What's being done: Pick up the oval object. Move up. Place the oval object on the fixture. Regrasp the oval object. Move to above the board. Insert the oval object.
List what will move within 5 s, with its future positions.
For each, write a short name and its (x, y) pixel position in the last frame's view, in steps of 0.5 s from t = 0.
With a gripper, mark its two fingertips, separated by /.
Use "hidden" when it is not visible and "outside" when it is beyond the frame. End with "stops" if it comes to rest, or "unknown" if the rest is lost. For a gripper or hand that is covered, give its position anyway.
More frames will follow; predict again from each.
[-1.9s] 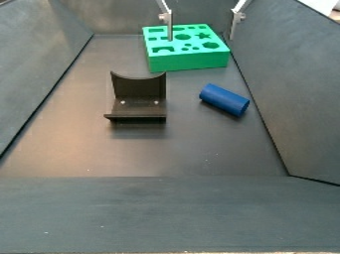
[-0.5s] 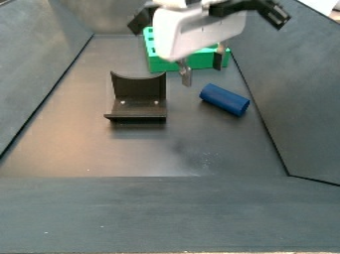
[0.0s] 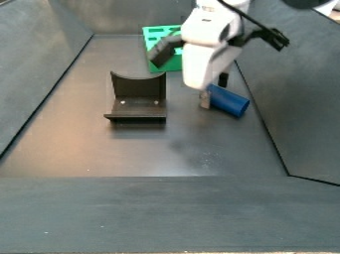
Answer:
blue oval peg: (224, 100) (225, 100) (222, 96) (224, 95) (225, 85) (229, 69) (235, 43) (234, 25) (223, 15) (199, 15) (175, 17)
gripper: (205, 104)/(220, 87) (212, 107)/(220, 97) (211, 102)/(216, 95) (212, 103)/(218, 96) (214, 91)/(220, 83) (216, 76)/(222, 69) (220, 53)/(226, 46) (225, 28)/(232, 22) (202, 22)/(216, 19) (181, 19)/(199, 18) (162, 18)/(182, 19)

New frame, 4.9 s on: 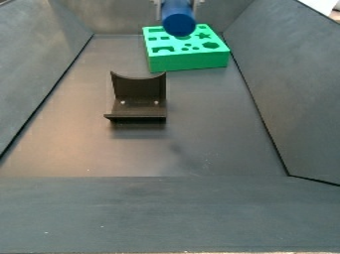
blue oval peg: (178, 15) (161, 22) (148, 23) (137, 24) (138, 51) (138, 69) (137, 84) (137, 90) stops
gripper: (165, 18)/(185, 19) (150, 25)/(171, 26) (137, 24)/(158, 25) (126, 23)/(146, 23) (130, 47)/(148, 46) (129, 76)/(146, 76) (122, 86)/(153, 86) (114, 69)/(153, 70) (109, 40)/(153, 39) (111, 6)/(155, 3) (111, 9)/(155, 5)

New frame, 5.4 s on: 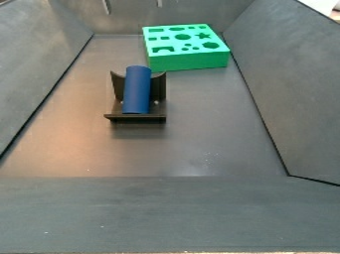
blue oval peg: (137, 90) (137, 90) (137, 90) (137, 90) (137, 90) (137, 90) (137, 90) (137, 90) (138, 79) (138, 55) (139, 24)
gripper: (111, 11)/(155, 5) (111, 12)/(156, 6) (111, 9)/(158, 6) (110, 6)/(158, 4) (113, 20)/(160, 16) (119, 55)/(161, 50) (122, 79)/(160, 76) (120, 86)/(158, 83) (130, 78)/(148, 77) (129, 50)/(149, 49) (129, 18)/(151, 17)

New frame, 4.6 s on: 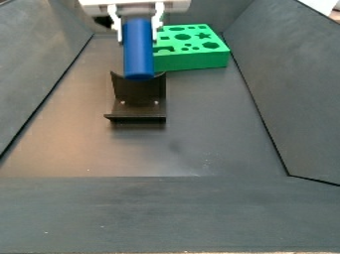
blue oval peg: (138, 49) (140, 18) (142, 1) hidden hidden hidden hidden hidden hidden (182, 1) (181, 3)
gripper: (129, 44)/(149, 43) (129, 9)/(152, 7) outside outside outside outside outside outside outside outside outside

